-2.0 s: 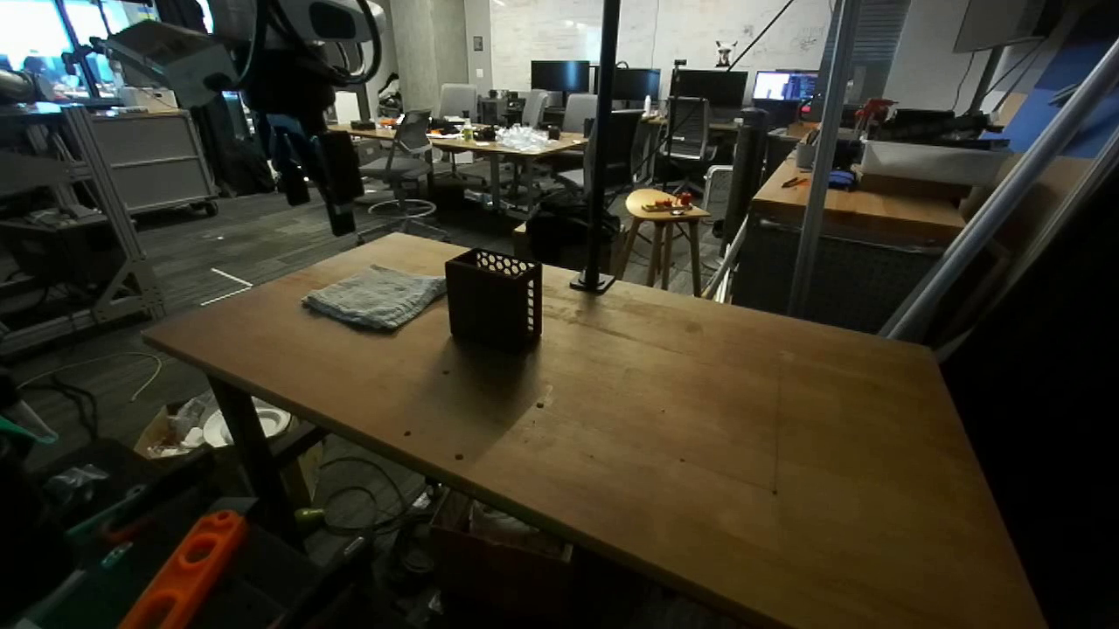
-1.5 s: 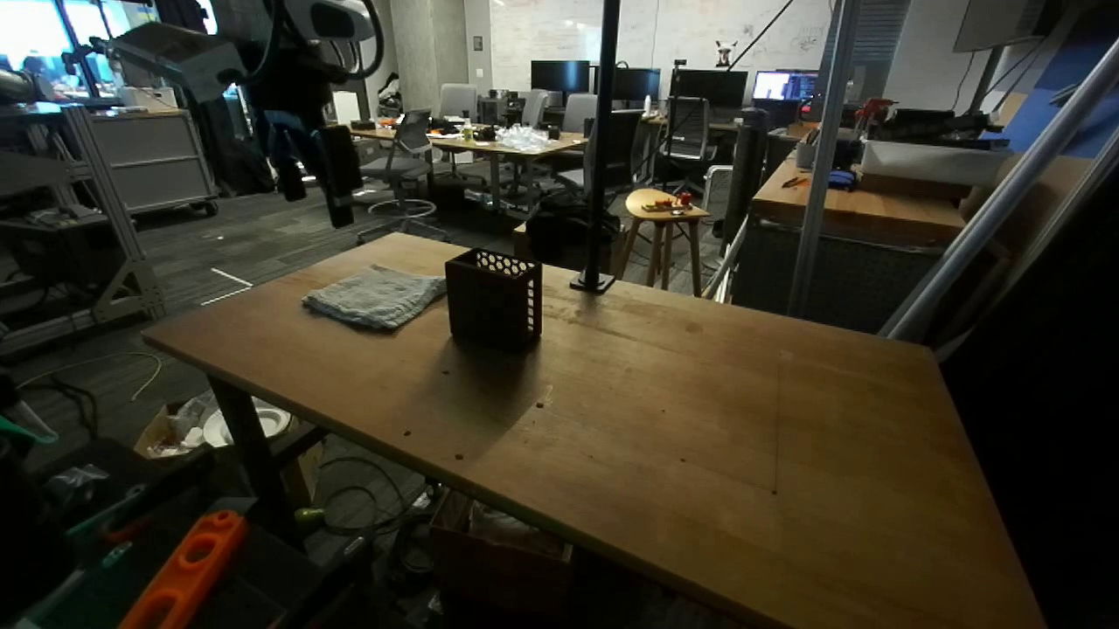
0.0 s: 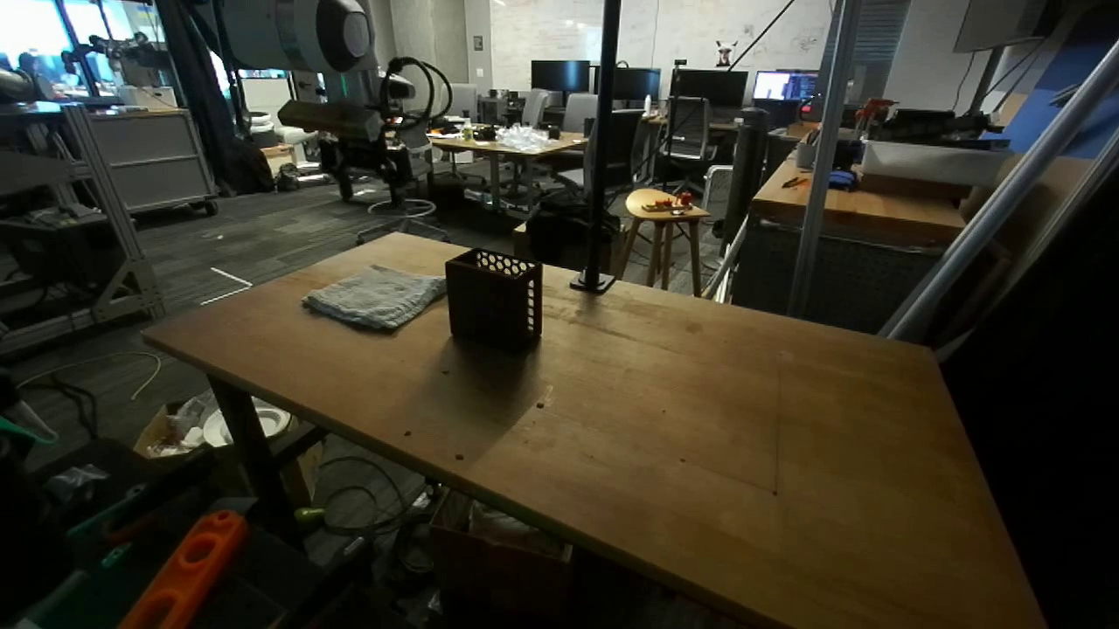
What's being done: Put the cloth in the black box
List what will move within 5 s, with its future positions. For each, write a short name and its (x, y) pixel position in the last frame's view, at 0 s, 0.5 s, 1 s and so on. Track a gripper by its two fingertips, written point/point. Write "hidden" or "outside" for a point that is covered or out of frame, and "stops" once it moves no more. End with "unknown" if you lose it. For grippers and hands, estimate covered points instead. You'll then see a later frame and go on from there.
light blue cloth: (376, 297) (376, 297) (376, 297) (373, 299) (368, 302) (365, 305) (366, 305) (385, 287) (419, 250) (447, 233) (472, 243)
gripper: (396, 206)/(351, 199) (402, 241)/(357, 235) (400, 271)/(354, 268) (392, 295)/(345, 294) (379, 303)/(342, 302) (359, 293)/(348, 293) (353, 280)/(348, 280) (385, 253)/(380, 253) (444, 212)/(439, 213) (473, 188)/(468, 189) (498, 193)/(493, 195)

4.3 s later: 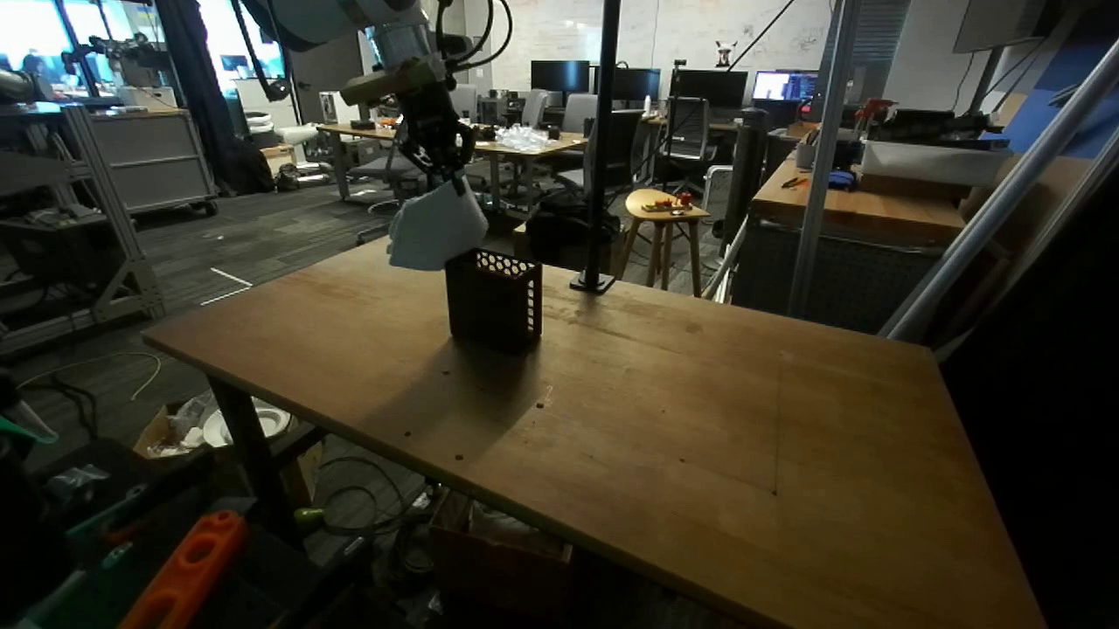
light blue cloth: (435, 229) (460, 238) (485, 248) (492, 261) (487, 274) (486, 280) (484, 286) (467, 289) stops
black perforated box: (495, 301) (495, 301) (495, 301) (495, 301) (494, 302) (493, 306) (492, 310) (471, 310) stops
gripper: (462, 195)/(457, 196) (487, 188)/(482, 190) (505, 207)/(500, 208) (493, 239)/(488, 239) (496, 256)/(491, 256) (517, 266)/(511, 266) (489, 295)/(483, 295) (468, 313)/(462, 312) (463, 314)/(458, 314) (493, 261)/(465, 259) (478, 237)/(470, 236)

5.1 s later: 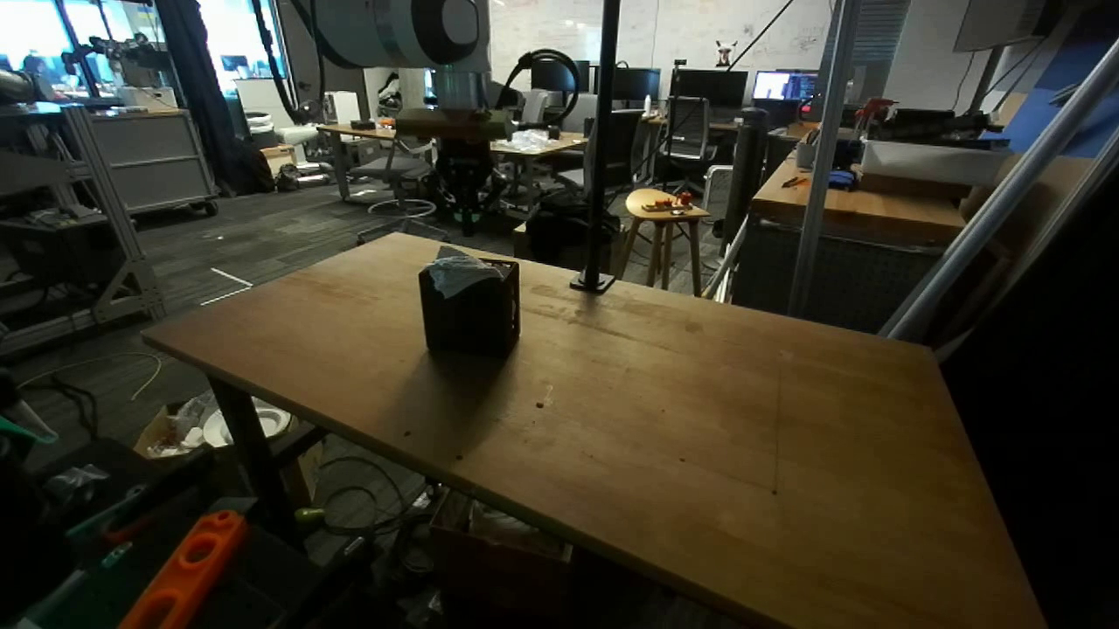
light blue cloth: (465, 285) (465, 285) (465, 286) (456, 288) (443, 294) stops
black perforated box: (470, 306) (470, 306) (470, 306) (460, 303) (445, 303) stops
gripper: (471, 238)/(470, 238) (460, 254)/(459, 254) (464, 274)/(463, 274) (460, 303)/(459, 303) (439, 323)/(439, 323) (433, 323)/(433, 322) (450, 275)/(450, 274) (444, 259)/(443, 259) (419, 251)/(418, 251) (412, 258)/(412, 258) (422, 260)/(422, 260)

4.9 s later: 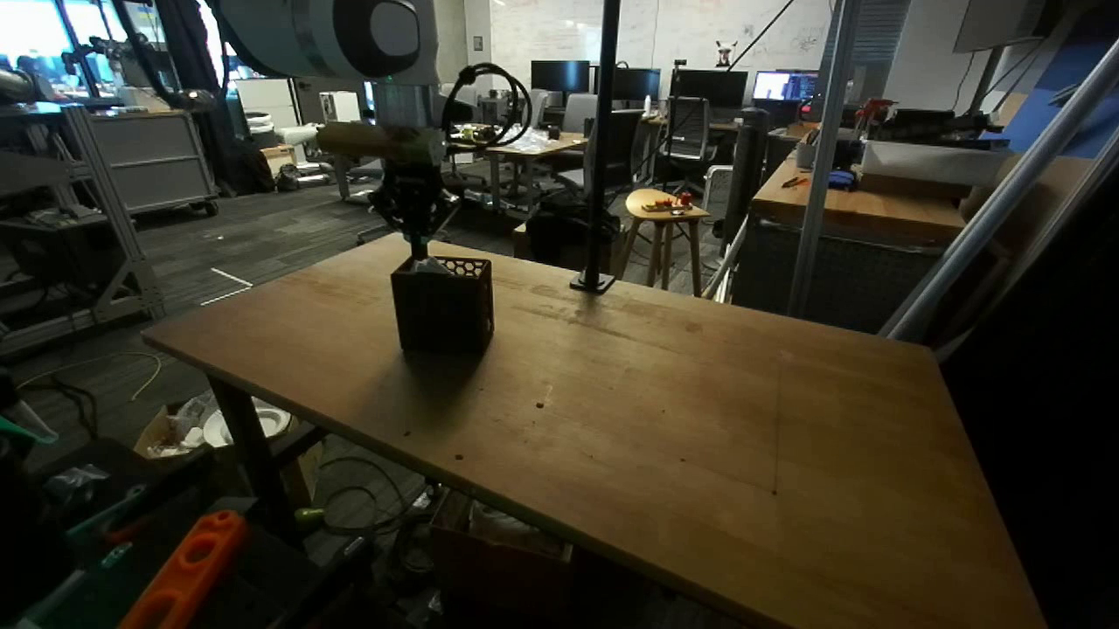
gripper: (421, 260)/(420, 260) (431, 260)/(431, 260) (441, 263)/(441, 263) (447, 270)/(446, 270) (447, 270)/(447, 270) (442, 269)/(442, 269) (432, 276)/(432, 276) (428, 290)/(427, 290) (424, 303)/(424, 303) (419, 310)/(419, 310) (417, 315)/(417, 315)

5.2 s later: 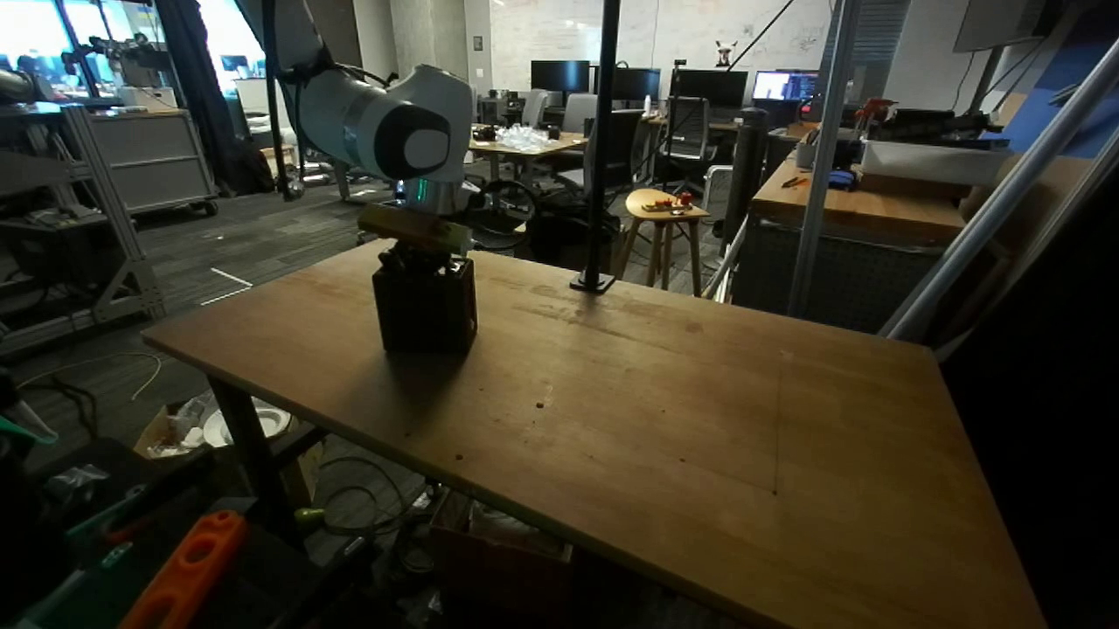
gripper: (416, 313)/(415, 313) (415, 284)/(415, 284) (413, 272)/(412, 272) (418, 267)/(417, 267) (411, 276)/(411, 275) (408, 295)/(407, 295) (411, 314)/(410, 313) (410, 308)/(410, 308) (416, 287)/(415, 287) (415, 285)/(415, 284) (416, 296)/(416, 296)

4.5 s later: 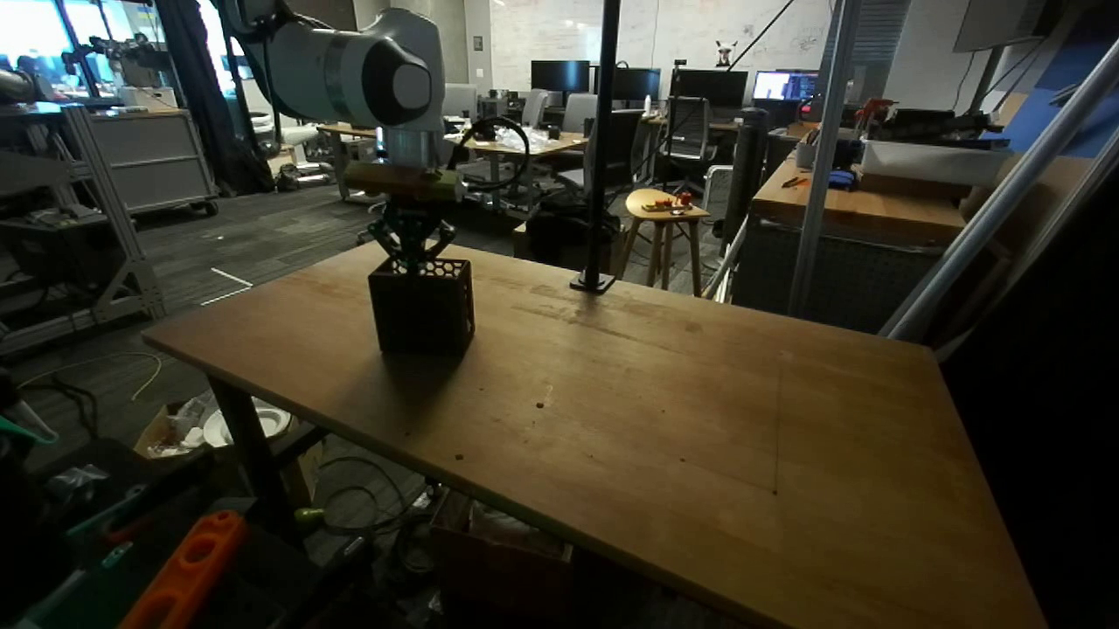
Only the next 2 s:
gripper: (415, 285)/(415, 285) (417, 298)/(417, 298) (426, 320)/(425, 320) (398, 335)/(397, 335) (410, 322)/(410, 322)

